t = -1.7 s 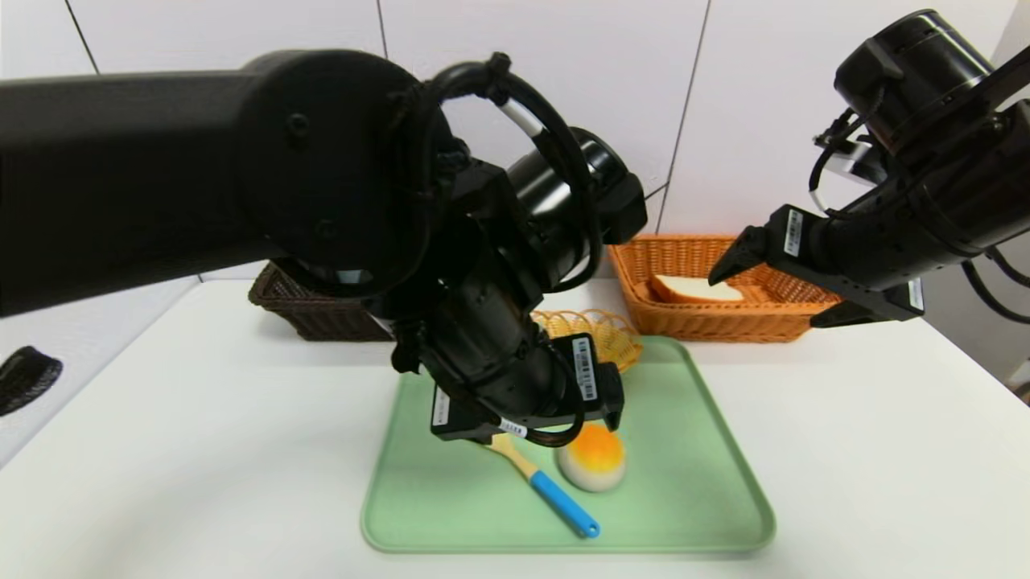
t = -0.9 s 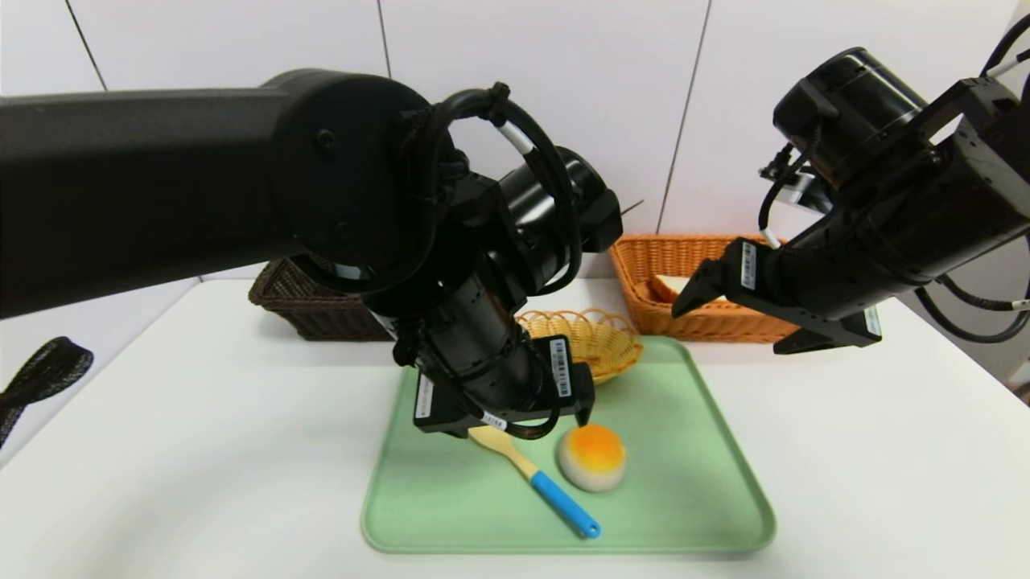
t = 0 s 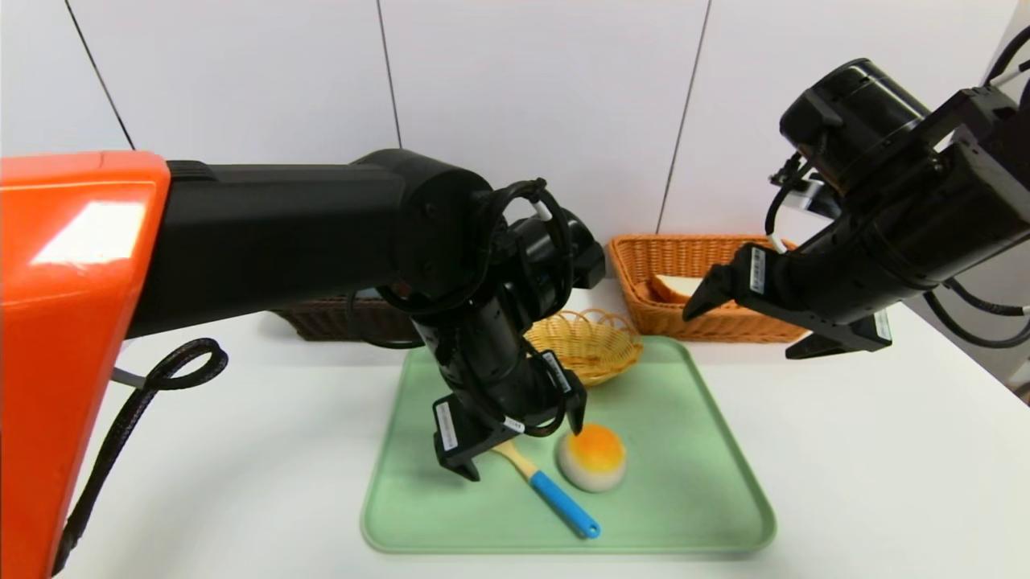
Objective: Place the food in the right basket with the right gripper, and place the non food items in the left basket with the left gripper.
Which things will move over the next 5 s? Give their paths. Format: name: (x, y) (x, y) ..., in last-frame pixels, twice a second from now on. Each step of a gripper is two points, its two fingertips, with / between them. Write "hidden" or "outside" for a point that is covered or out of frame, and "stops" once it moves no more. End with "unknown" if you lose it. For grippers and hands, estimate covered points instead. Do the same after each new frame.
wooden spatula with blue handle: (534, 479) (534, 479) (534, 479) (534, 479) (534, 479) (534, 479) (533, 478) (530, 482) (522, 486) (499, 501) (497, 502)
left gripper: (476, 479)/(576, 433) (474, 494)/(570, 445) (471, 509)/(564, 457) (468, 518)/(560, 467) (467, 520)/(558, 471) (466, 521)/(558, 471) (460, 515)/(552, 468) (447, 515)/(544, 480) (453, 511)/(535, 483) (482, 495)/(507, 489) (484, 494)/(505, 489)

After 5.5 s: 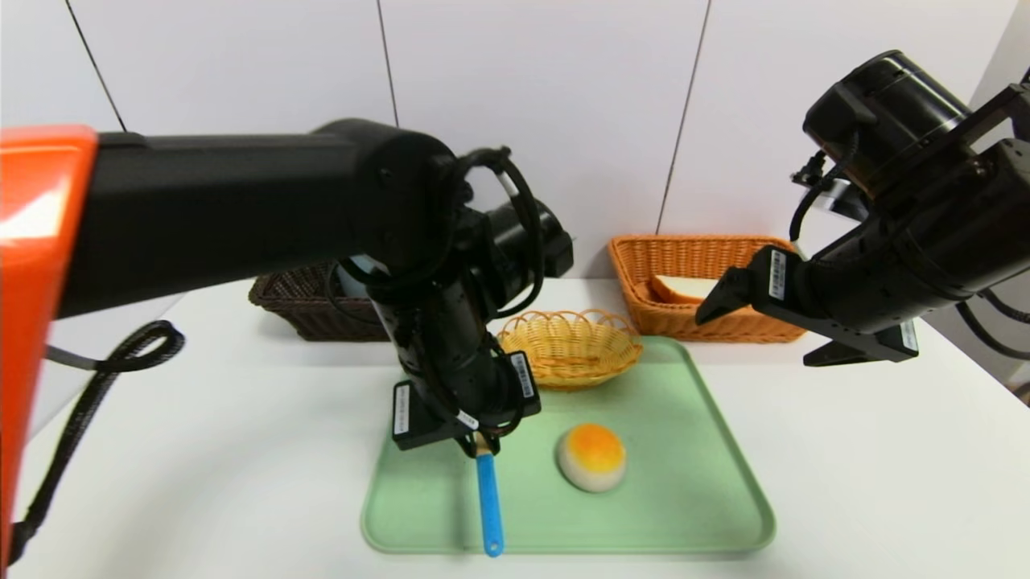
wooden spatula with blue handle: (484, 468) (447, 335) (372, 174) (366, 197) (361, 221) (351, 239) (344, 249) (346, 266) (349, 272) (352, 277) (354, 279)
left gripper: (473, 457)/(496, 452) (439, 325)/(463, 320) (362, 177)/(385, 169) (355, 201)/(375, 191) (348, 225)/(365, 213) (336, 243)/(352, 231) (332, 254)/(348, 241) (335, 271)/(351, 258) (338, 276)/(353, 264) (341, 280)/(356, 269) (341, 284)/(358, 271)
right gripper: (697, 322)/(805, 362) (694, 325)/(800, 363) (695, 323)/(798, 360) (694, 315)/(796, 352) (693, 308)/(793, 343) (692, 302)/(792, 338) stops

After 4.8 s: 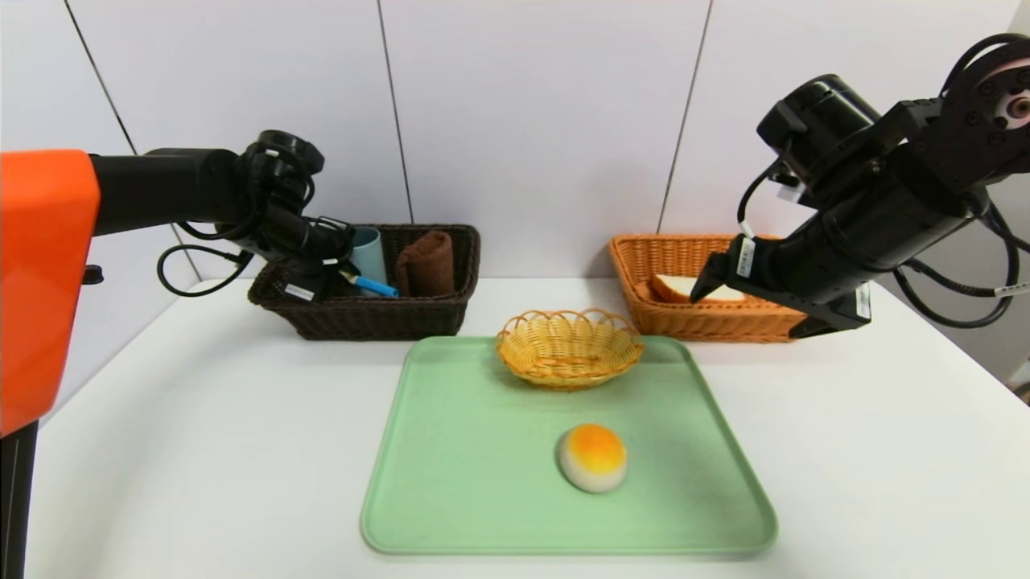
wooden spatula with blue handle: (354, 280) (355, 280) (364, 304) stops
left gripper: (343, 283)/(357, 272) (338, 285)/(359, 269) (319, 296)/(365, 248) (300, 307)/(334, 274) (282, 319)/(303, 301) (261, 342)/(272, 335) (232, 411)/(243, 400) (203, 479)/(213, 465) stops
right gripper: (690, 299)/(790, 335) (690, 298)/(790, 334) (689, 298)/(790, 333) (657, 321)/(761, 350) (626, 345)/(732, 367) (596, 372)/(704, 388) (576, 415)/(683, 423) (557, 459)/(663, 458) (548, 464)/(652, 463) (540, 460)/(640, 459) (554, 460)/(624, 457)

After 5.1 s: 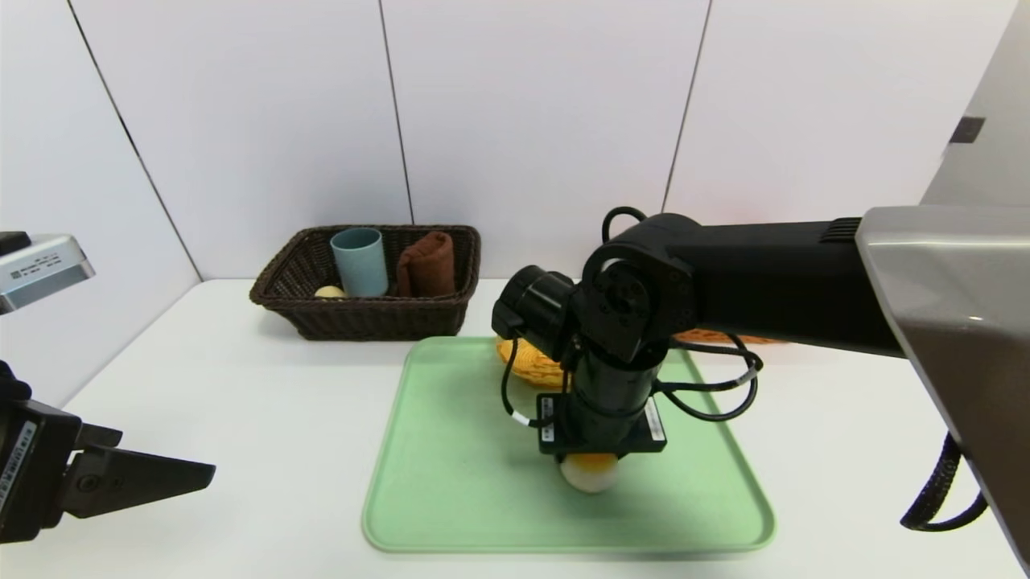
white bun with orange top: (589, 458) (595, 425) (601, 392) (636, 322) (712, 224) (736, 254) (731, 269) (717, 266) (703, 263) (695, 261) (695, 261)
left gripper: (206, 482)/(216, 466) (208, 482)/(217, 466) (210, 482)/(219, 466) (213, 483)/(223, 467) (218, 487)/(227, 471) (222, 493)/(231, 477) (235, 479)/(243, 463) (250, 466)/(258, 450) (254, 461)/(262, 445) (242, 438)/(249, 423) (209, 374)/(215, 360)
right gripper: (558, 460)/(620, 457) (568, 422)/(625, 422) (578, 384)/(630, 387) (617, 311)/(664, 317) (698, 216)/(736, 225) (722, 245)/(755, 255) (716, 257)/(747, 269) (710, 256)/(746, 277) (701, 255)/(756, 282) (702, 243)/(764, 266) (719, 218)/(774, 226)

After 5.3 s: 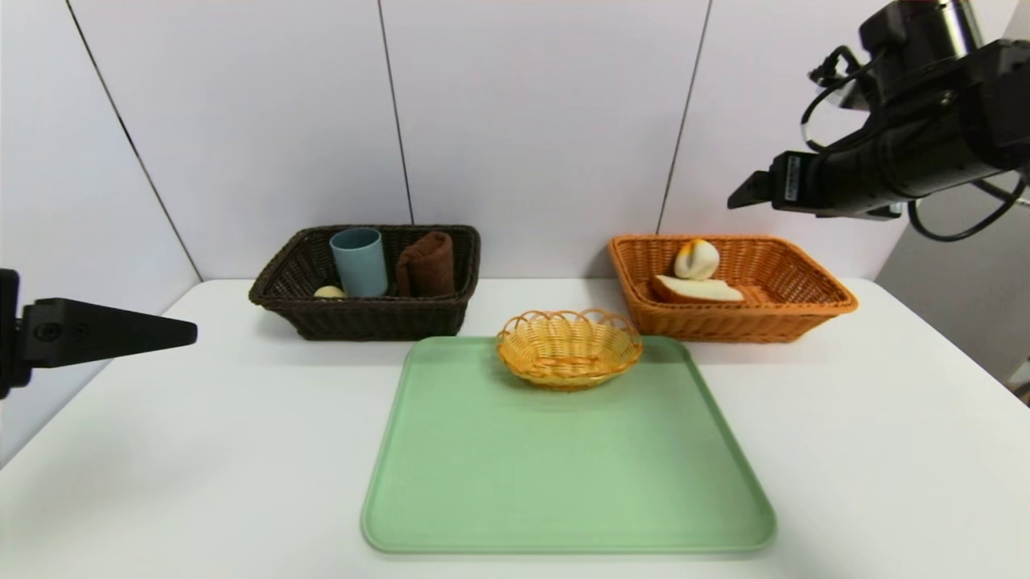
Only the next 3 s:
right gripper: (727, 204)/(779, 204) (849, 264)/(894, 271) (922, 299)/(962, 310) outside outside outside outside

